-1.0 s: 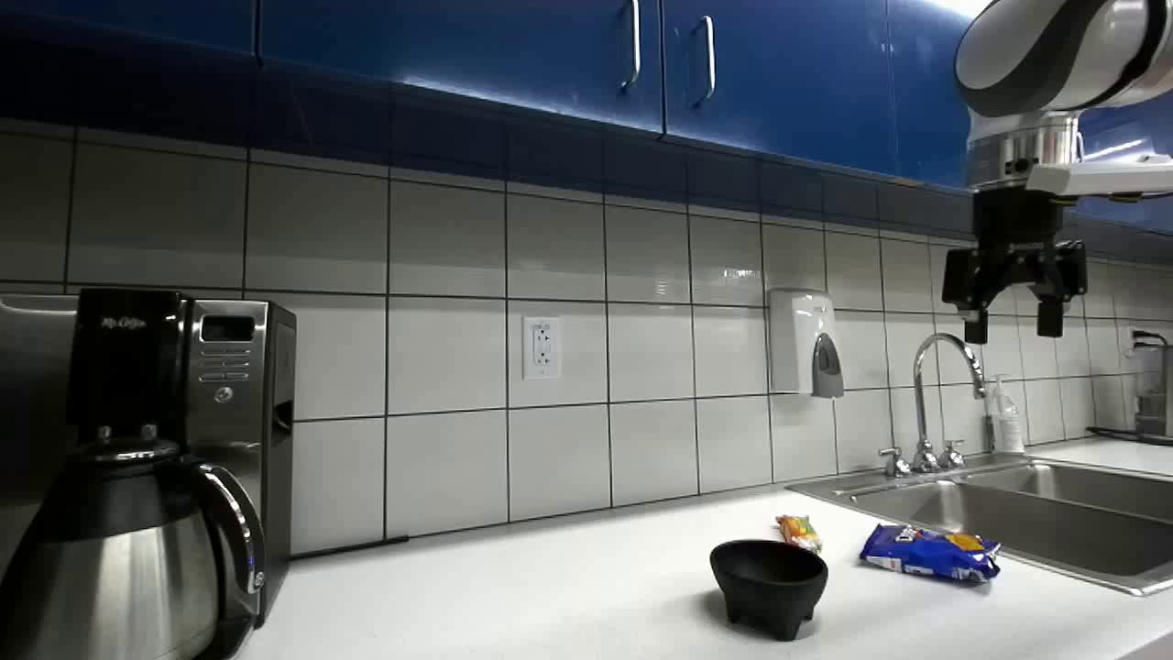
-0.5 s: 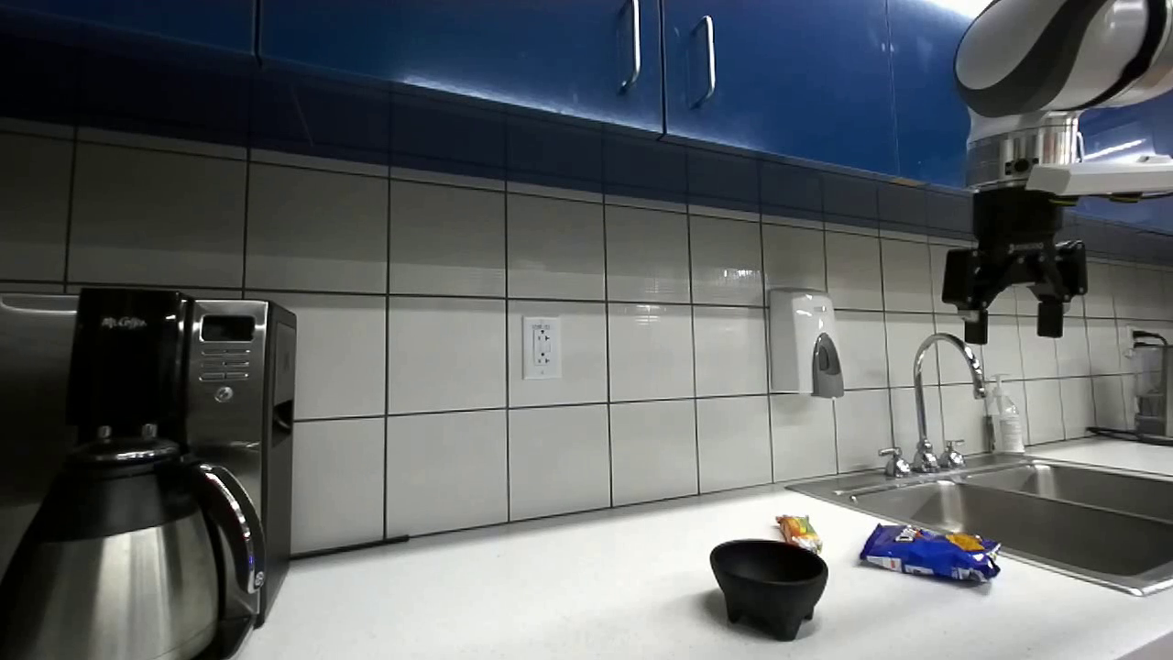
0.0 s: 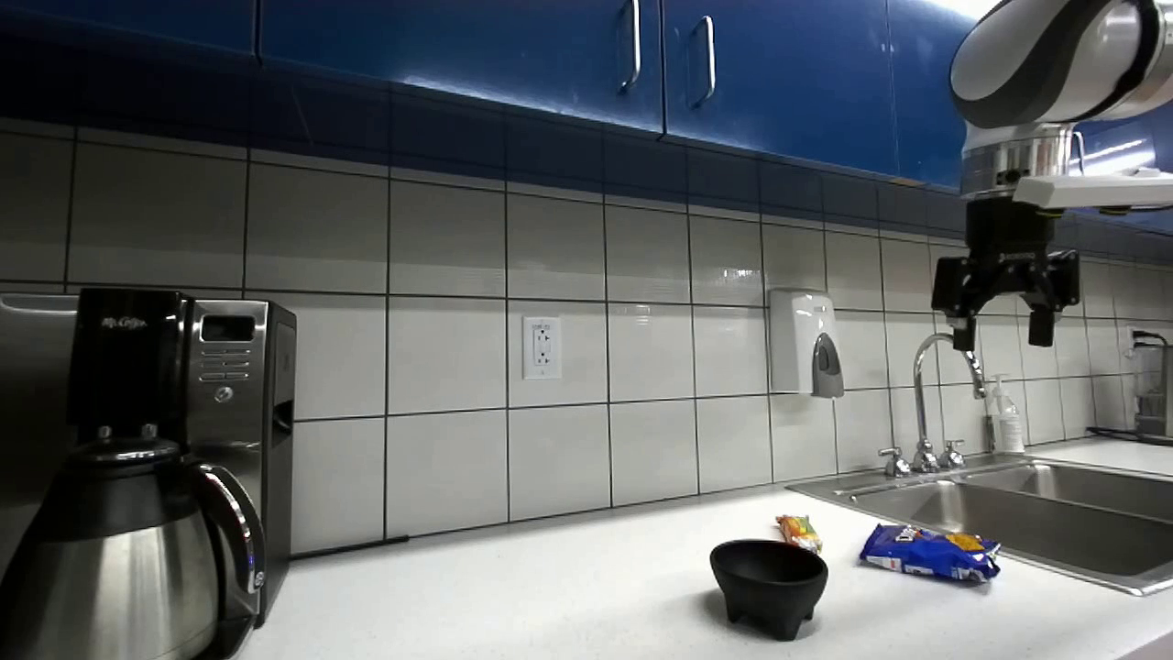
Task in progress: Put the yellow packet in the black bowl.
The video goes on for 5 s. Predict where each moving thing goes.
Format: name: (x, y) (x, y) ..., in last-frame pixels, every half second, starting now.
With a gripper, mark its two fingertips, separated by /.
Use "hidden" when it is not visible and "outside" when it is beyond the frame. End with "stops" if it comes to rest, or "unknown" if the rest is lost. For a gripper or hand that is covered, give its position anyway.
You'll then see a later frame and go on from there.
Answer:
gripper: (1035, 345)/(969, 351) (980, 370)/(911, 373) (947, 397)/(877, 399) (907, 415)/(842, 417) (864, 434)/(804, 436) (845, 456)/(787, 458) (843, 477)/(785, 481) (850, 502)/(792, 507) (838, 513)/(782, 518) (829, 526)/(778, 530) (812, 535)/(786, 535)

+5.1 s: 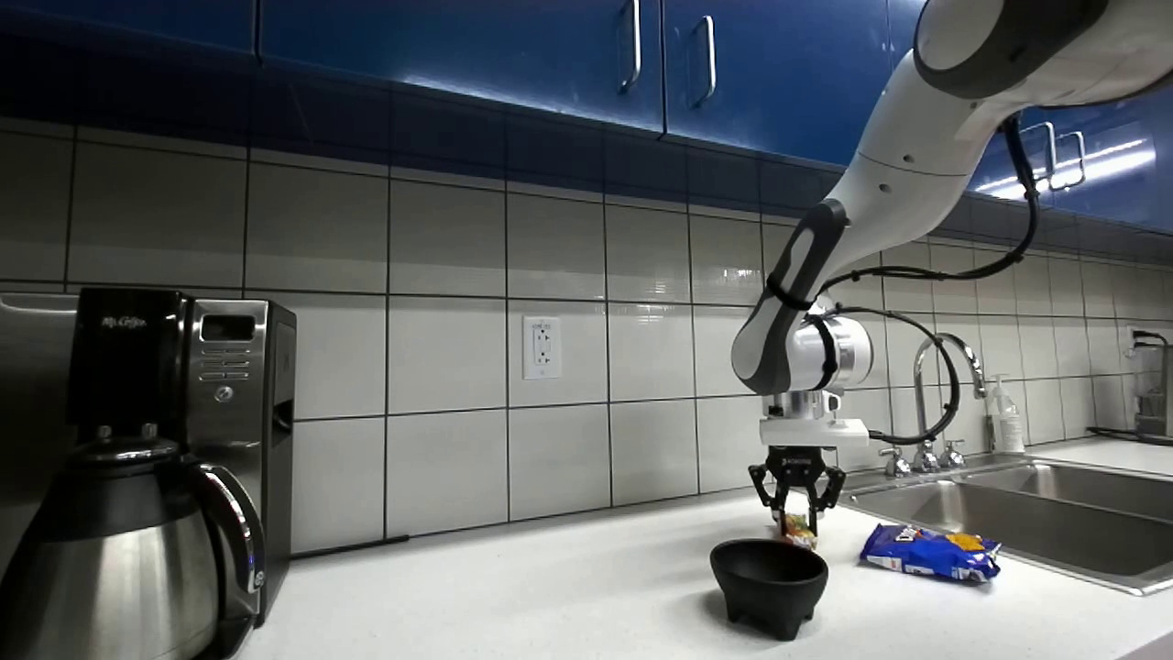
yellow snack packet: (795, 530) (789, 517) (781, 482) (768, 463) (749, 452) (729, 446) (726, 449) (733, 461) (747, 485) (762, 511) (773, 537)
gripper: (812, 534)/(785, 534) (806, 519)/(780, 519) (798, 485)/(772, 485) (787, 465)/(761, 466) (766, 450)/(742, 452) (749, 444)/(725, 448) (746, 447)/(721, 452) (754, 456)/(727, 462) (771, 483)/(744, 490) (788, 508)/(760, 517) (797, 532)/(769, 542)

